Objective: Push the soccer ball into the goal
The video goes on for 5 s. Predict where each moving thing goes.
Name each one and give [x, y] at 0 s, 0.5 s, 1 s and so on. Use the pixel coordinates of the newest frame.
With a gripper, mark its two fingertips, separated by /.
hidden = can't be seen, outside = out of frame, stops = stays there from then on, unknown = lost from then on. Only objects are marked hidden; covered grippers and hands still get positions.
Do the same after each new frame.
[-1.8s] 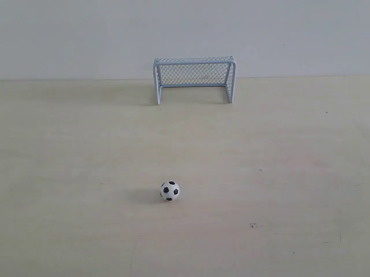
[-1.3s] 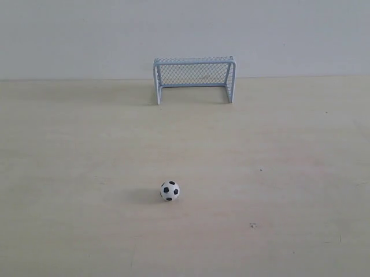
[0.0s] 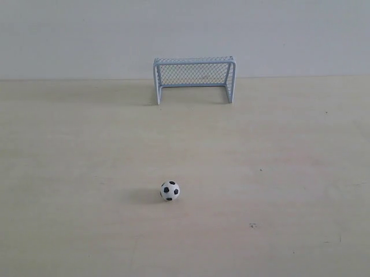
black robot gripper: outside outside outside outside [281, 94]/[280, 89] [185, 216]/[186, 212] [160, 243]/[161, 239] [162, 246]/[162, 241] [169, 240]/[169, 235] [172, 198]/[172, 195] [188, 180]/[189, 176]

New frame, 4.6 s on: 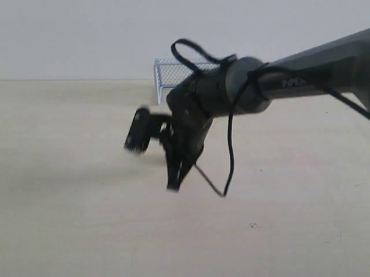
black robot gripper: [172, 190]/[173, 186] [193, 177]/[194, 174] [199, 243]/[197, 237] [208, 248]/[205, 241] [225, 231]/[219, 213] [267, 175]/[249, 118] outside outside outside outside outside

